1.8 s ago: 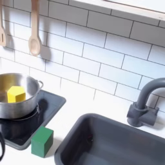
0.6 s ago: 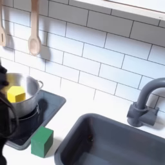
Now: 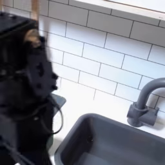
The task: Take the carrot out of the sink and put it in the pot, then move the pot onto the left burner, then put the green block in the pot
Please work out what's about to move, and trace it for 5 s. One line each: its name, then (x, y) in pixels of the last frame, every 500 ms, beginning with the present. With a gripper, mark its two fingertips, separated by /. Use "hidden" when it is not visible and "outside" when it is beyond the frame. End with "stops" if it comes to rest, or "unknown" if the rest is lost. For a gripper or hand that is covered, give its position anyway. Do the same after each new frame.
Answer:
gripper: outside (42, 150)/outside (58, 144)/(82, 162) (58, 144)/(82, 162) (74, 139)/(95, 156) (99, 152)/outside (107, 152)/outside (117, 149)/(136, 164) (121, 152)/outside stops

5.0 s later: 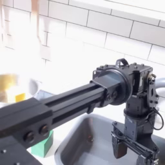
gripper: (121, 152)/outside (111, 153)/outside (111, 156)/outside (120, 159)/outside (130, 162)/outside outside outside outside outside outside outside

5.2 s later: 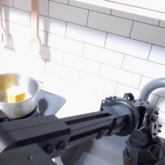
orange toy carrot: hidden hidden hidden hidden (129, 161) (123, 145) (114, 147) (104, 156) (103, 158) (97, 159) (68, 163)
gripper: outside outside outside outside (124, 155)/outside (119, 138)/(129, 151) (107, 142)/(121, 152) (94, 151)/(110, 158) (98, 147)/(114, 155) (91, 156)/(107, 164) outside

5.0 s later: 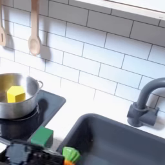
orange toy carrot: (68, 163) (64, 158) (74, 149) (82, 144) (85, 141) (91, 144) (94, 144) (92, 141) (77, 130) (60, 116) (46, 105)
gripper: outside (49, 160)/outside (66, 145)/(82, 155) (75, 135)/(90, 145) (77, 131)/(93, 140) (81, 134)/(98, 144) (86, 138)/(103, 147) (85, 132)/(103, 140) (73, 125)/(91, 131) (54, 112)/(71, 115) (41, 102)/(58, 104)

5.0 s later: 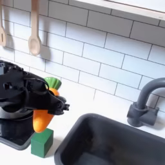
orange toy carrot: (46, 105) (37, 98) (28, 89) (17, 85) (8, 81) (7, 80) (12, 79) (13, 80) (13, 84) (16, 86) (18, 87)
gripper: (41, 102)/(58, 104) (32, 94)/(48, 96) (23, 87)/(39, 87) (13, 82)/(29, 81) (1, 79)/(16, 77) (1, 77)/(16, 76) (6, 79)/(20, 77) (8, 78)/(21, 76) (6, 81)/(23, 79) (5, 77)/(24, 75) (11, 75)/(31, 73)

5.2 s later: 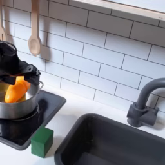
gripper: (15, 76)/(35, 75) (28, 87)/(49, 88) (33, 94)/(55, 96) (33, 94)/(54, 96) (40, 84)/(61, 85) (40, 65)/(61, 66) (34, 67)/(56, 69) (33, 73)/(54, 76) (31, 79)/(51, 83) (24, 86)/(45, 89) (19, 85)/(39, 88)

